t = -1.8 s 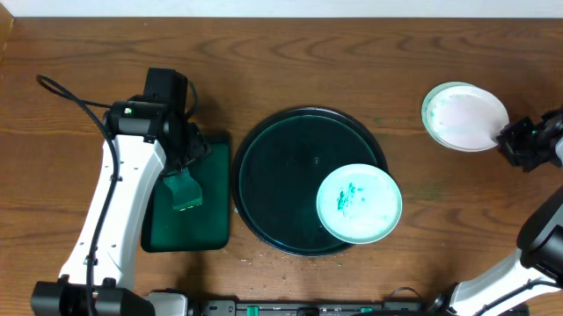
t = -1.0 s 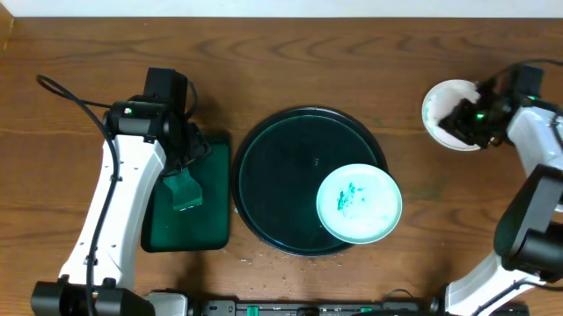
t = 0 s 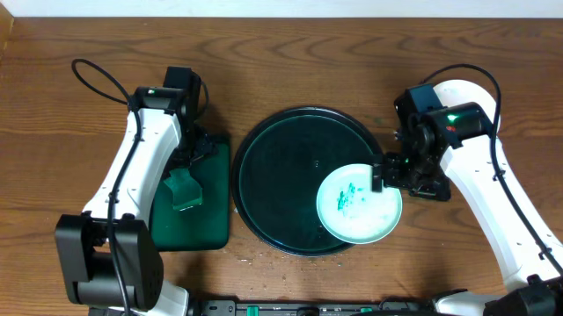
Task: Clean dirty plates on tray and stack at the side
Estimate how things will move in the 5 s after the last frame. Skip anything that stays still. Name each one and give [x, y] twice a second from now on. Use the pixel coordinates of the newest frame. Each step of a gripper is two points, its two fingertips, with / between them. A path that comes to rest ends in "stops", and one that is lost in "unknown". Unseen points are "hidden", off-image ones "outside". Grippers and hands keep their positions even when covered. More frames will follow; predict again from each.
mint green plate: [359, 204] [359, 204] [355, 199] [348, 190] [339, 184] [329, 178] [319, 172] stops
green sponge: [182, 188] [182, 188] [182, 188] [182, 188] [180, 188] [177, 188] [175, 189] [176, 189] [177, 189] [178, 188] [192, 174]
robot's left gripper: [168, 171]/[200, 157] [168, 170]/[200, 156] [168, 170]/[200, 156] [168, 170]/[200, 156] [167, 171]/[200, 157] [167, 169]/[201, 157] [155, 176]/[188, 162] [157, 193]/[181, 181] [174, 188]/[178, 186] [176, 185]/[178, 184] [188, 169]/[190, 168]
robot's right gripper: [373, 188]/[418, 195] [390, 224]/[417, 233] [394, 216]/[395, 216] [388, 194]/[388, 194] [368, 178]/[368, 178] [361, 173]/[361, 173] [356, 169]/[356, 169] stops

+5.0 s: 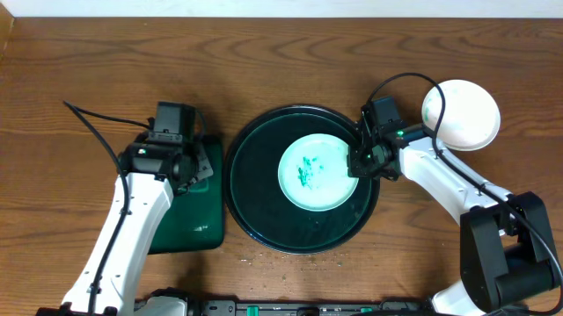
mint green plate: [318, 172] [311, 173] [301, 175] [296, 177] stops
green sponge: [192, 174] [216, 173] [259, 173] [293, 179] [294, 180] [284, 178] [279, 175] [276, 172] [274, 169] [277, 174] [302, 178]
robot's left gripper: [188, 169]/[190, 168] [214, 167]/[216, 167] [255, 162]/[257, 162] [301, 185]/[303, 185] [290, 183]/[292, 183] [273, 182]/[275, 181] [308, 189]/[310, 189] [300, 164]/[302, 164] [269, 175]/[270, 174] [280, 179]/[282, 179] [306, 182]/[307, 181]
robot's right gripper: [355, 168]/[355, 168] [346, 171]/[346, 171] [331, 173]/[331, 173] [331, 175]/[331, 175] stops

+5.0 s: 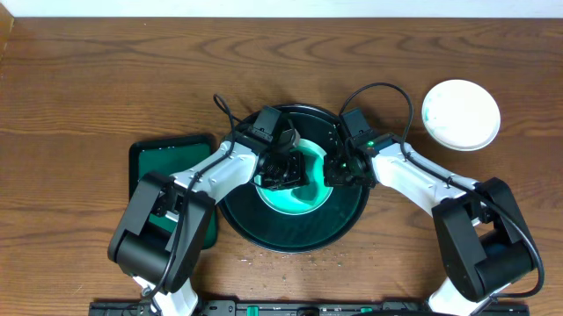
mint green plate: [294, 176] [294, 176] [294, 176] [294, 176] [294, 177] [289, 186] [308, 169] [316, 149] [321, 133] [326, 126] [330, 123]
green sponge: [302, 178] [278, 167] [214, 171] [186, 183] [179, 193] [173, 189] stops
robot's left gripper: [306, 182]/[307, 181] [277, 167]/[279, 167] [203, 172]/[205, 171] [171, 188]/[181, 182] [169, 187]/[192, 170] [159, 184]/[188, 163] stops
robot's right gripper: [330, 179]/[330, 179] [330, 179]/[330, 179] [330, 179]/[330, 179] [330, 179]/[330, 179] [329, 178]/[329, 178] [326, 170]/[326, 170] [346, 150]/[346, 150] [329, 127]/[329, 127] [327, 109]/[327, 109] [332, 100]/[332, 100] [326, 104]/[326, 104]

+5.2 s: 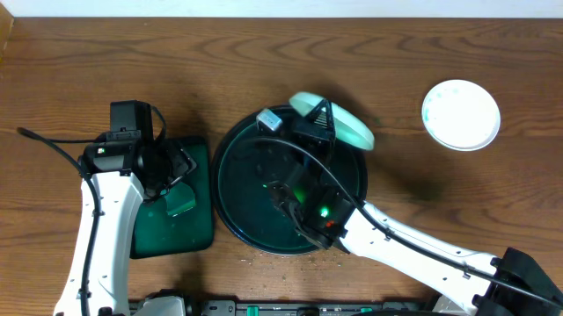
mint green plate: [332, 121] [322, 133] [299, 161] [316, 144] [358, 119] [456, 113] [473, 130] [466, 119] [461, 115] stops
robot's left gripper: [159, 187]/[188, 165] [159, 189]/[189, 167] [159, 188]/[188, 166] [159, 187]/[188, 165] [159, 186]/[188, 165] [159, 186]/[188, 165] [159, 186]/[188, 164] [159, 186]/[188, 164] [159, 186]/[188, 164] [158, 183]/[189, 164] [138, 161]/[174, 145]
robot's right gripper: [326, 103]/[326, 103] [335, 111]/[335, 111] [317, 147]/[317, 147] [344, 128]/[344, 128] [406, 114]/[406, 114] [505, 138]/[505, 138] [499, 161]/[499, 161] [485, 128]/[497, 150] [492, 105]/[510, 128] [486, 78]/[495, 81] [494, 75]/[517, 75]

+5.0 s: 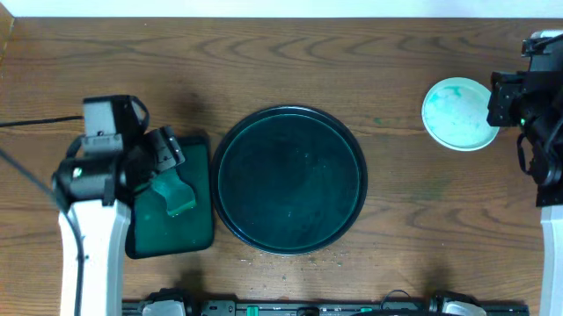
robot's left gripper: [138, 161]/[174, 145] [104, 184]/[150, 171] [97, 217]/[146, 203] [101, 226]/[149, 212] stops
robot's right gripper: [494, 75]/[517, 75] [489, 71]/[559, 63] [493, 78]/outside [492, 83]/[561, 77] [489, 88]/[558, 83] [477, 85]/[540, 84] [474, 93]/[535, 95] [476, 93]/[538, 97] [478, 120]/[545, 123] [442, 170]/[505, 167] [433, 168]/[486, 168]

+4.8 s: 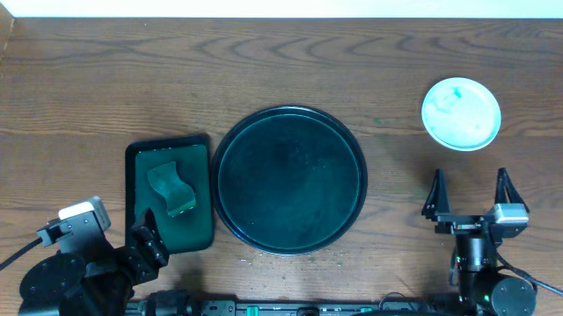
robot's left gripper: [101, 226]/[149, 212] [101, 226]/[149, 212] [101, 226]/[149, 212] [101, 226]/[149, 212] [101, 226]/[149, 212] [101, 226]/[149, 212] [101, 206]/[148, 192] [127, 184]/[164, 173] [146, 187]/[175, 175] stops
robot's right gripper: [439, 169]/[497, 169] [426, 169]/[476, 170] [411, 180]/[458, 179] stops

